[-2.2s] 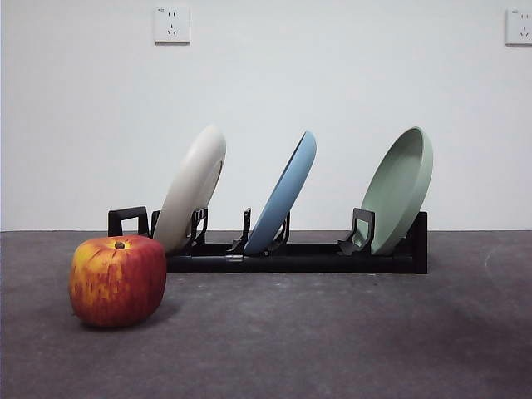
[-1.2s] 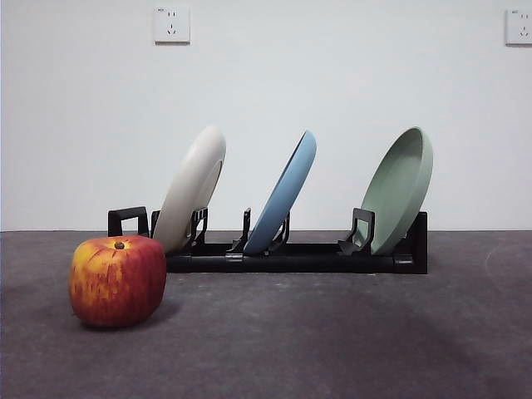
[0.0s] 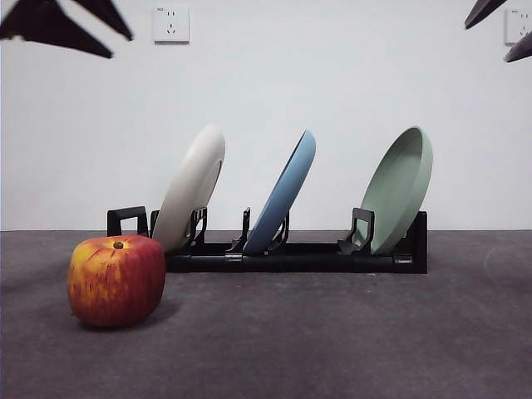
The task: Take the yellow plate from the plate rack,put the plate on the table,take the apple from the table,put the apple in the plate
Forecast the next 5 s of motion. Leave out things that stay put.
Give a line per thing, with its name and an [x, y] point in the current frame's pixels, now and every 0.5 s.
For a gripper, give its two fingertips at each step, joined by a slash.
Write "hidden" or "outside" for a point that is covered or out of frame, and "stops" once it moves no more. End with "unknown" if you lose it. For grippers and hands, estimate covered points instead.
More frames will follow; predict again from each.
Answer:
pale cream plate: [190, 190] [190, 190] [190, 189] [193, 180] [198, 64] [288, 135] [375, 233] [366, 303] stops
left gripper: [112, 57]/[132, 38] [182, 78]/[201, 62] [197, 139]/[218, 129] [215, 124]/[219, 123] [232, 3]/[236, 2] [349, 86]/[354, 89] [450, 216]/[457, 219] [428, 318]/[451, 333] [402, 224]/[463, 246] outside outside
right gripper: [465, 27]/[505, 61] [465, 27]/[505, 61] [465, 27]/[505, 61] [465, 27]/[505, 60] [466, 19]/[507, 49] outside outside outside outside outside outside

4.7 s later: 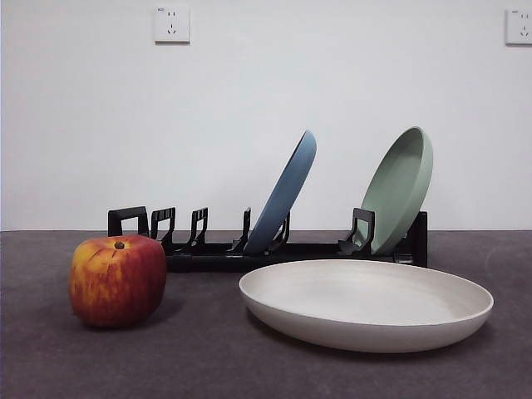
red and yellow apple: [117, 281] [117, 281] [117, 281] [117, 281] [115, 274] [309, 111] [423, 65] [396, 222] [380, 270] [381, 275] [382, 276]
right gripper: outside outside [84, 112]/[172, 147] [68, 281]/[163, 269] [63, 316]/[150, 293] [263, 144]/[334, 142] [379, 94]/[442, 104] [354, 256]/[421, 254] [341, 306]/[412, 295] [330, 310]/[414, 297] [321, 268]/[398, 257]

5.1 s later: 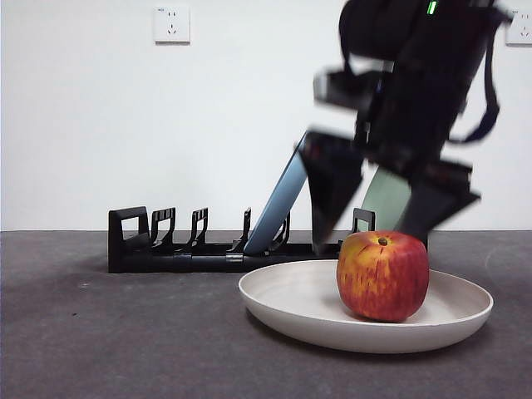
right gripper: [318, 252]/[392, 243] [332, 107]/[391, 123] outside [498, 0]/[467, 98] [508, 0]/[479, 155] [502, 0]/[480, 157] [500, 0]/[480, 158] [500, 0]/[480, 158] [508, 0]/[491, 149] [530, 0]/[524, 121] outside

